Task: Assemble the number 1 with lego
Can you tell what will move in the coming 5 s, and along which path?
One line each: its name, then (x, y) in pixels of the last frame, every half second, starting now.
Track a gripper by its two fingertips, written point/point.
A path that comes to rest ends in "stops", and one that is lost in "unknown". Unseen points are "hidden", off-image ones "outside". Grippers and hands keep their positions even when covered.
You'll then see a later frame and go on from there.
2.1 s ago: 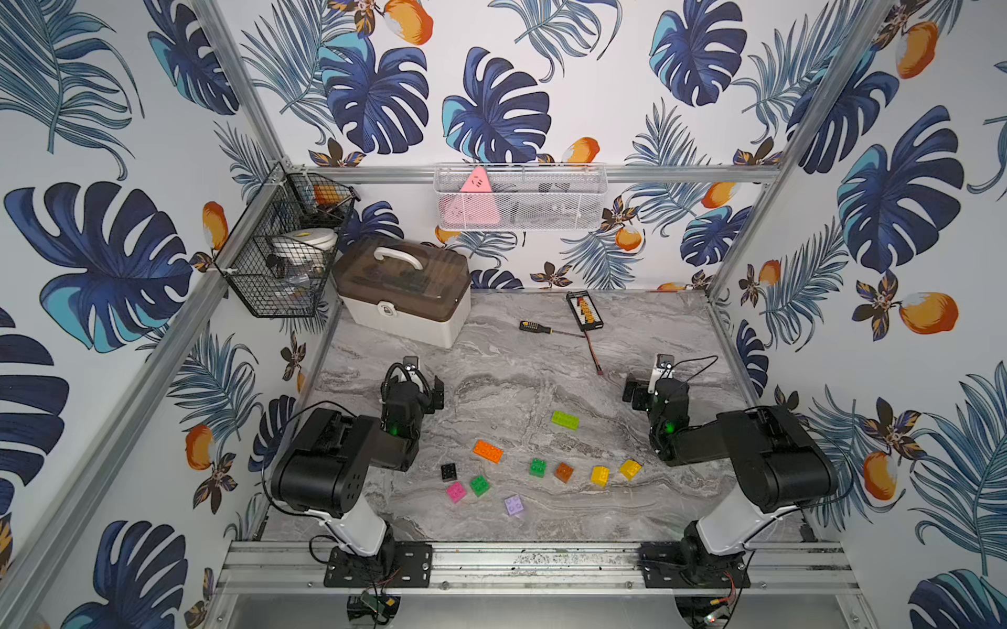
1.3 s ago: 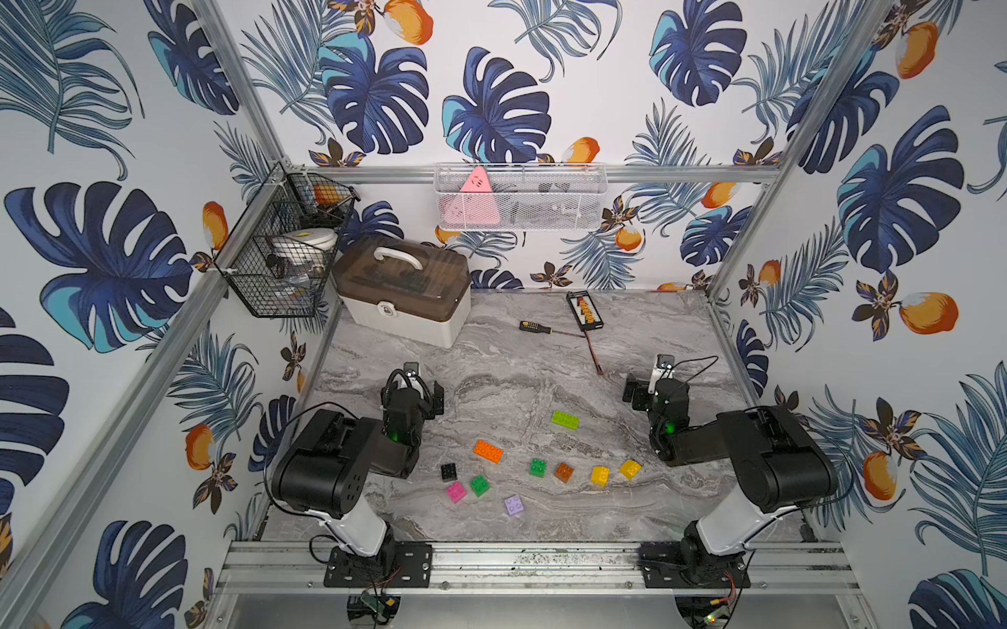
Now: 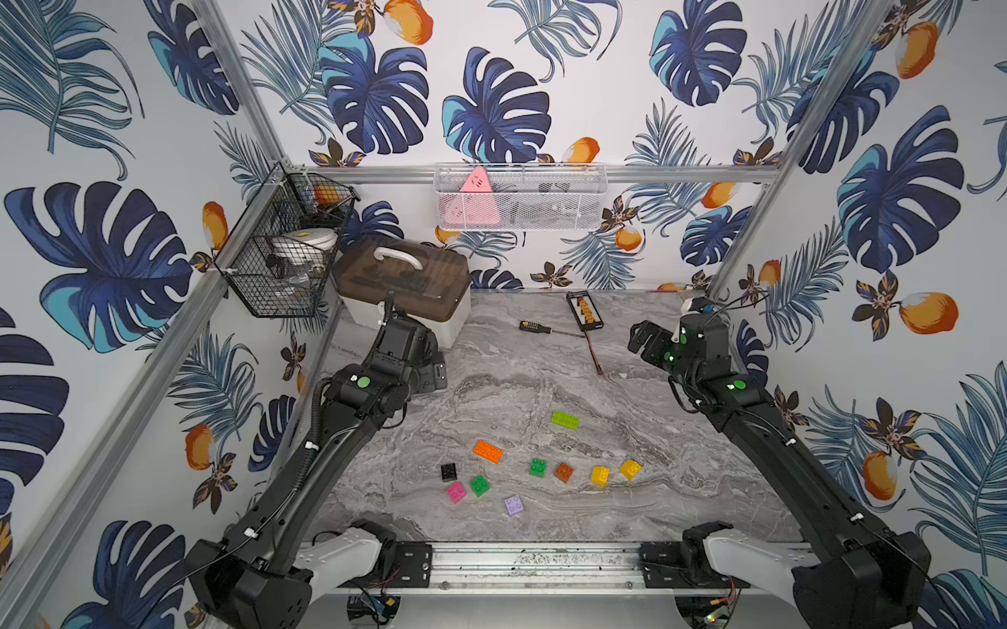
long orange lego brick: (488, 451) (488, 451) (489, 454) hidden hidden hidden hidden (499, 426) stops
robot's left gripper: (389, 371)/(436, 365) (439, 437)/(480, 433) (469, 443)/(508, 449) (475, 449)/(505, 456) (478, 445)/(505, 449) (484, 427)/(514, 427) (480, 415)/(520, 412) (448, 413)/(489, 416) (436, 420)/(477, 431) stops
robot's right gripper: (632, 327)/(668, 345) (574, 372)/(612, 377) (576, 378)/(614, 384) (575, 375)/(613, 382) (576, 368)/(613, 376) (578, 376)/(615, 383) (571, 399)/(608, 409) (531, 450)/(563, 456) (529, 460)/(550, 466) stops

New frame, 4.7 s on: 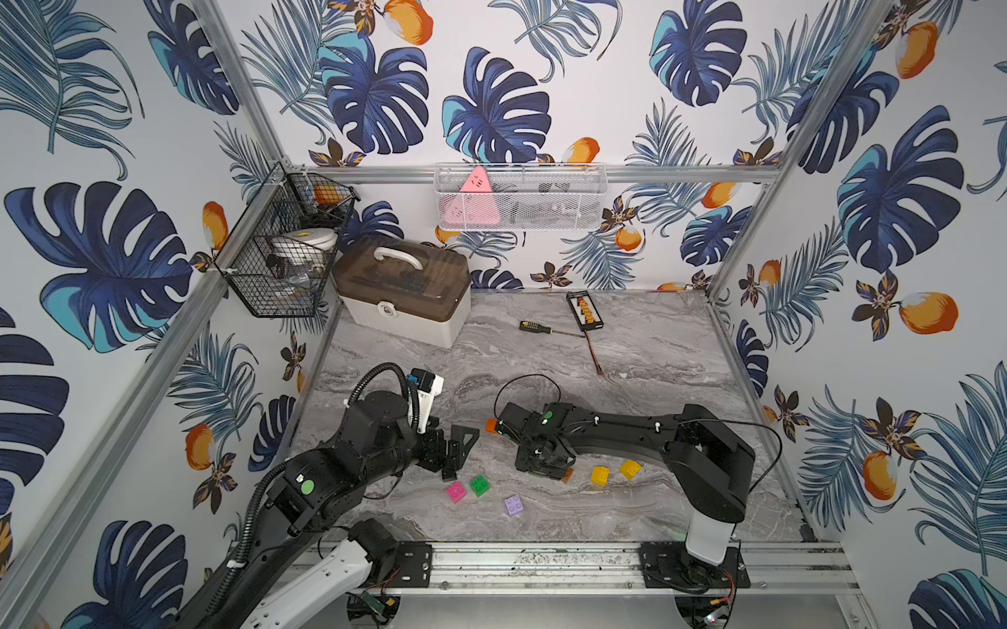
robot's right gripper: (527, 465)/(548, 471) (529, 465)/(542, 468) (501, 434)/(514, 436) (494, 419)/(507, 421) (494, 421)/(507, 423) (491, 422)/(503, 424) (492, 424)/(505, 427) (490, 414)/(503, 416) stops

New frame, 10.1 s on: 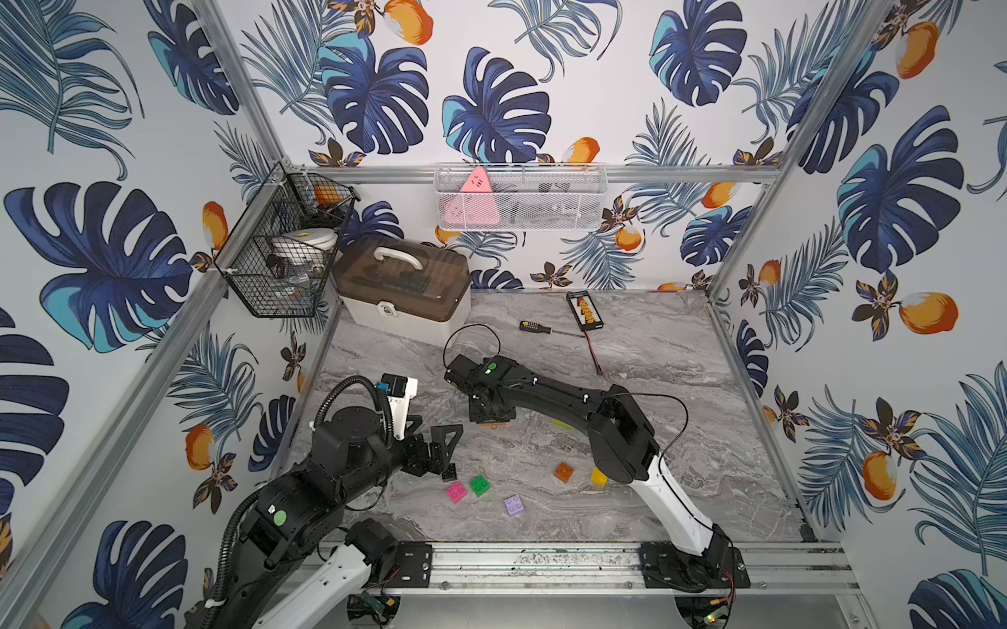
robot's right gripper: (488, 418)/(500, 417) (480, 413)/(505, 411) (526, 415)/(559, 420) (564, 454)/(589, 466) (552, 460)/(573, 471) (550, 464)/(569, 473) (549, 462)/(570, 471) (552, 462)/(574, 471) (549, 459)/(581, 468) (560, 469)/(581, 476) (563, 470)/(579, 476)

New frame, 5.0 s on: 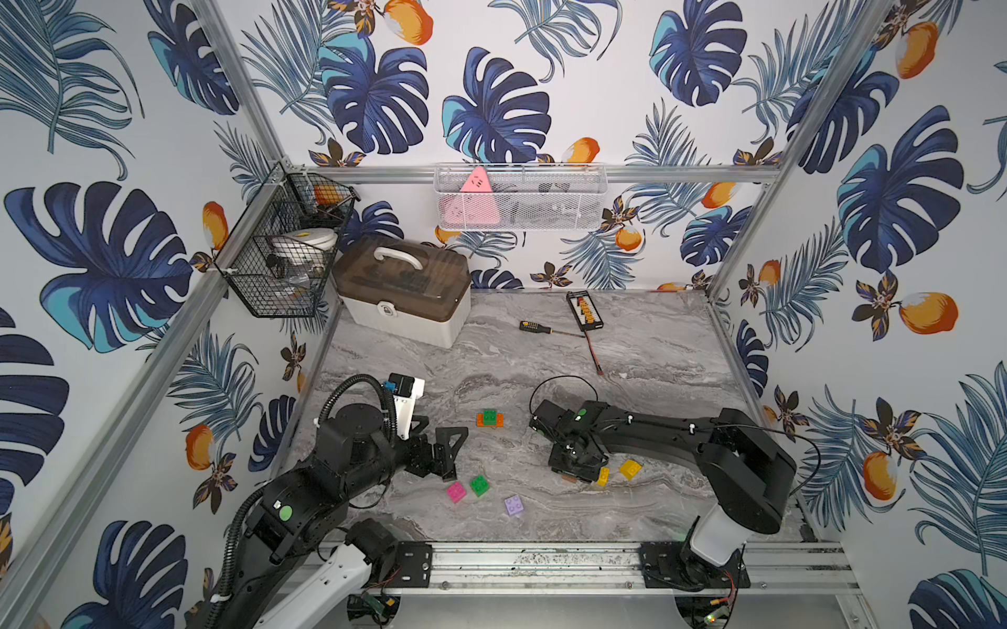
small brown lego brick: (571, 473) hidden hidden hidden hidden hidden hidden hidden (489, 414) stops
robot's right gripper: (563, 470)/(579, 476) (549, 453)/(562, 456) (500, 408)/(514, 408) (484, 409)/(498, 407) (482, 412)/(494, 411) (483, 413)/(496, 413) (484, 414)/(496, 413) (483, 415)/(503, 413) (487, 404)/(514, 403) (515, 480)/(545, 470) (504, 515)/(529, 503)

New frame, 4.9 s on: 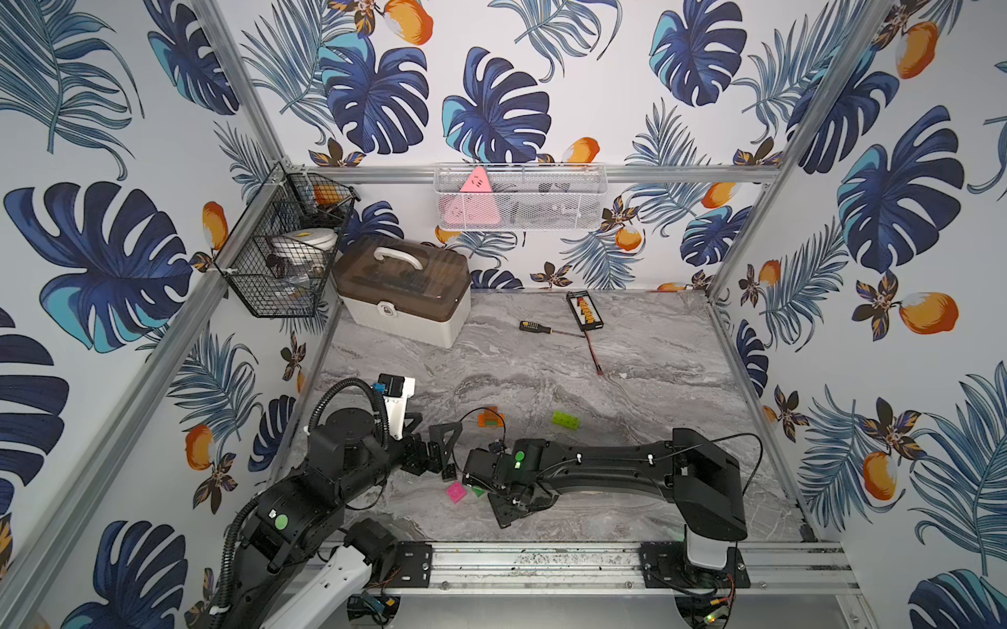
robot's right gripper: (504, 514)/(530, 502) (502, 513)/(524, 503) (507, 510)/(527, 500) (507, 509)/(523, 502) (510, 508)/(523, 503) (501, 437)/(515, 436) (486, 413)/(500, 412) stops

